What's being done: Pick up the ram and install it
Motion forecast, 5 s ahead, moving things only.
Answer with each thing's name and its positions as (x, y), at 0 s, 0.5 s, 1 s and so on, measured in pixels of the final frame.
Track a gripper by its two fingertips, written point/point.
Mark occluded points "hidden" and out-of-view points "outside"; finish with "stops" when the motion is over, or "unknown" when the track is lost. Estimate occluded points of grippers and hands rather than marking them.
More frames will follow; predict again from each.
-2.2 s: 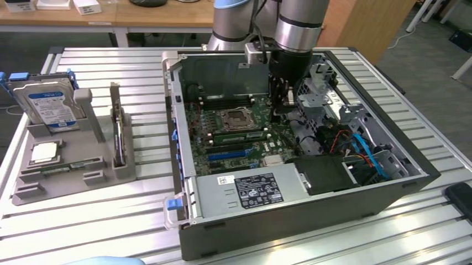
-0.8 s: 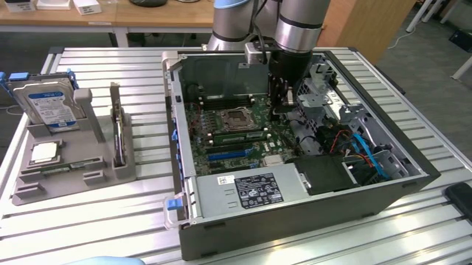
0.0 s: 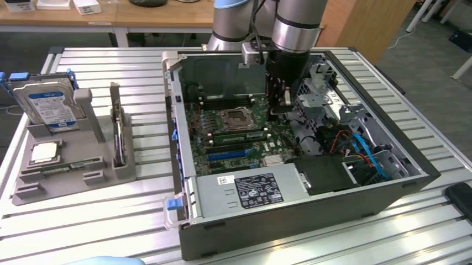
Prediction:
gripper: (271, 120)/(271, 120) (269, 120)/(269, 120) (268, 121)/(268, 121) (267, 122)/(267, 122) (266, 123)/(266, 123) (266, 124)/(266, 124) (265, 125)/(265, 125) stops

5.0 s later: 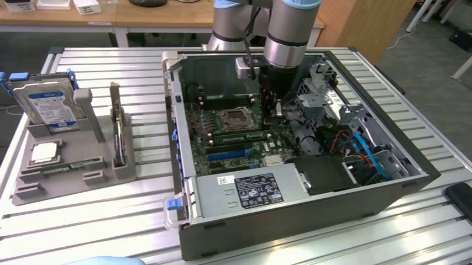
gripper: (264, 129)/(264, 129) (264, 130)/(264, 130) (264, 130)/(264, 130) (263, 131)/(263, 131) (263, 132)/(263, 132) (263, 132)/(263, 132) (263, 132)/(263, 132) (263, 132)/(263, 132) (263, 131)/(263, 131) (257, 131)/(257, 131) (249, 132)/(249, 132)

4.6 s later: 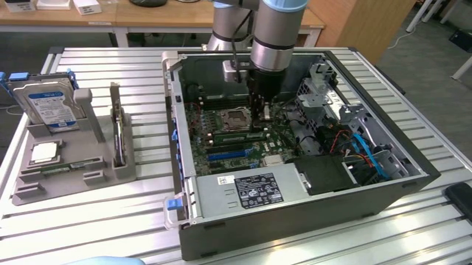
gripper: (255, 131)/(255, 132) (247, 132)/(247, 132) (241, 133)/(241, 133) (239, 133)/(239, 133) (237, 132)/(237, 132) (231, 133)/(231, 133) (228, 133)/(228, 133) stops

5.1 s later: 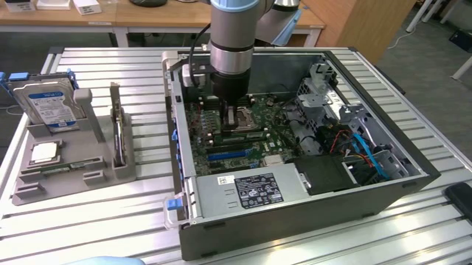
gripper: (225, 136)/(225, 136) (225, 136)/(225, 136) (225, 136)/(225, 136) (225, 136)/(225, 137) (225, 136)/(225, 136) (225, 135)/(225, 135) (226, 134)/(226, 134) (226, 133)/(226, 133) (228, 132)/(228, 132) (231, 131)/(231, 131) (235, 131)/(235, 131)

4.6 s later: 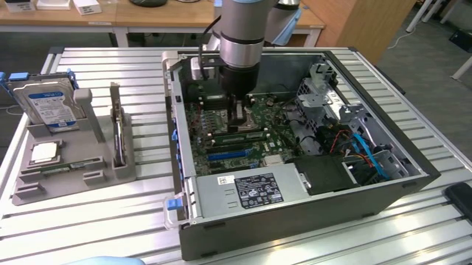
gripper: (232, 131)/(232, 131) (235, 131)/(236, 131) (240, 130)/(240, 130) (245, 129)/(245, 129) (250, 129)/(250, 129) (255, 128)/(255, 128) (259, 128)/(259, 128) (262, 127)/(262, 128) stops

